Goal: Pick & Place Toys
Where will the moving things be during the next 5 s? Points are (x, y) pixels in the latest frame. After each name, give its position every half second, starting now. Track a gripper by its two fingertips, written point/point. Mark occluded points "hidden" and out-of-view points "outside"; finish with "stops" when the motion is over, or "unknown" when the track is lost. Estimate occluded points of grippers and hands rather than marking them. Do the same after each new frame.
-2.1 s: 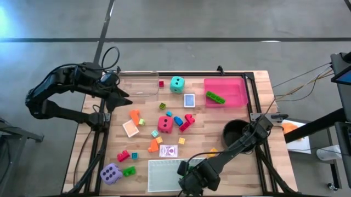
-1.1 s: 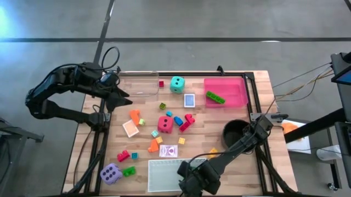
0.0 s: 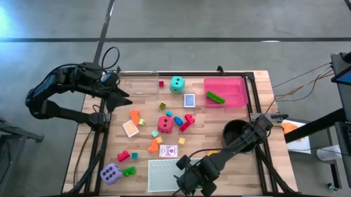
robot's left gripper: (130, 96)/(133, 103) (130, 96)/(133, 103) (130, 96)/(133, 103) (130, 96)/(133, 103) (130, 96)/(133, 103) (129, 97)/(132, 103) (127, 99)/(131, 106) (127, 110)/(136, 113) (132, 109)/(142, 111) (128, 114)/(138, 114) (128, 116)/(139, 114)
robot's right gripper: (191, 179)/(191, 179) (196, 181)/(196, 181) (200, 181)/(200, 181) (198, 183)/(198, 183) (199, 182)/(199, 182) (190, 167)/(190, 167) (185, 152)/(186, 144) (179, 124)/(184, 111) (184, 114)/(190, 101) (185, 112)/(193, 102) (186, 112)/(194, 101)

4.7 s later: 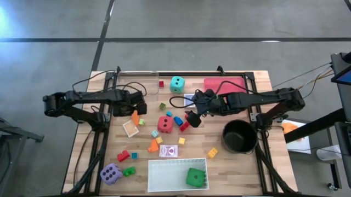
orange toy block: (135, 117) (135, 117) (134, 117) (136, 117) (144, 109) (149, 94) (157, 87) (163, 83) (165, 82) (165, 81) (174, 78)
small light green die: (141, 122) (141, 122) (141, 122) (142, 122) (150, 124) stops
robot's left gripper: (130, 115)/(140, 114) (130, 116)/(140, 114) (131, 117)/(138, 116) (135, 117)/(140, 116) (144, 108)/(148, 107) (150, 92)/(153, 92) (159, 81)/(159, 83) (166, 80)/(165, 81) (169, 79)/(168, 81) (170, 80)/(168, 82) (168, 81)/(164, 83)
robot's right gripper: (186, 112)/(194, 101) (186, 111)/(194, 100) (186, 110)/(193, 100) (186, 110)/(193, 100) (184, 110)/(192, 99) (173, 107)/(178, 97) (163, 97)/(168, 89) (163, 94)/(166, 87) (164, 91)/(165, 87) (164, 91)/(165, 89) (167, 87)/(168, 84)

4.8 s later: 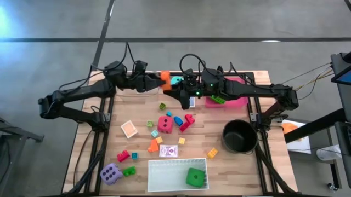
orange toy block: (166, 81) (187, 74) (209, 68) (213, 76) (217, 84) (218, 88) (219, 91) (220, 94) stops
robot's left gripper: (169, 81)/(166, 83) (166, 85)/(164, 87) (163, 90)/(164, 92) (160, 91)/(160, 93) (158, 91)/(158, 93) (157, 93)/(158, 94) (157, 92)/(159, 94) (157, 92)/(159, 93) (157, 92)/(159, 93) (157, 92)/(159, 93) (153, 96)/(157, 98)
robot's right gripper: (165, 91)/(165, 88) (175, 80)/(176, 77) (207, 76)/(210, 75) (217, 89)/(220, 87) (221, 94)/(224, 92) (221, 95)/(224, 93) (224, 97)/(226, 95) (225, 99)/(228, 97) (225, 101)/(228, 96) stops

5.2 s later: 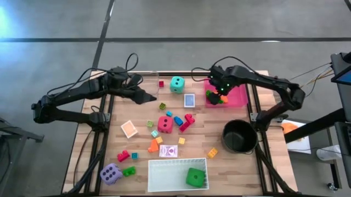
robot's left gripper: (152, 97)/(157, 99) (150, 98)/(155, 100) (134, 105)/(142, 109) (131, 104)/(138, 110) (129, 103)/(136, 110) stops
robot's right gripper: (213, 100)/(219, 95) (192, 100)/(199, 98) (183, 100)/(191, 98) (179, 100)/(188, 97) (178, 98)/(187, 96) (180, 102)/(192, 100) (180, 104)/(192, 103) (183, 104)/(195, 104) stops

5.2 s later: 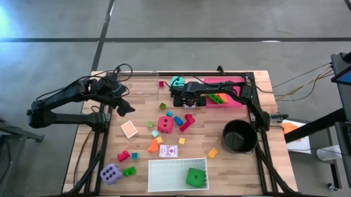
blue card deck: (189, 101) (189, 101) (188, 101) (178, 98) (172, 104) (168, 106) (167, 106) (166, 106) (165, 104) (163, 100) (159, 96)
robot's left gripper: (128, 104)/(135, 110) (128, 104)/(135, 111) (128, 105)/(135, 111) (138, 103)/(142, 107) (155, 102)/(159, 103) (161, 104)/(165, 104) (162, 104)/(164, 104) (162, 106)/(163, 106) (162, 105)/(163, 105) (159, 95)/(159, 94) (156, 97)/(157, 96)
robot's right gripper: (184, 106)/(195, 105) (185, 106)/(194, 105) (184, 106)/(193, 104) (179, 107)/(186, 100) (173, 113)/(178, 103) (169, 115)/(174, 105) (168, 115)/(172, 105) (167, 114)/(172, 104) (166, 116)/(172, 104) (166, 111)/(173, 100) (166, 110)/(173, 99)

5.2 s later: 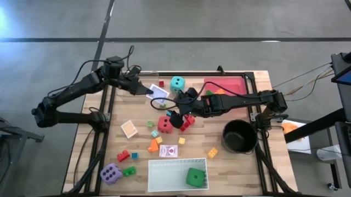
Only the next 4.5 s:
blue card deck: (157, 94) (145, 86) (133, 83) (128, 84) (127, 86) (126, 87) (127, 88) (129, 90) (130, 92) (132, 93)
robot's left gripper: (153, 94)/(153, 94) (144, 81)/(145, 81) (130, 80)/(132, 80) (126, 85)/(129, 86) (126, 88)/(128, 89) (125, 88)/(127, 88) (128, 92)/(130, 93) (135, 90)/(137, 90) (134, 94)/(136, 94) (131, 94)/(139, 94)
robot's right gripper: (169, 110)/(176, 100) (174, 111)/(182, 101) (176, 113)/(184, 104) stops

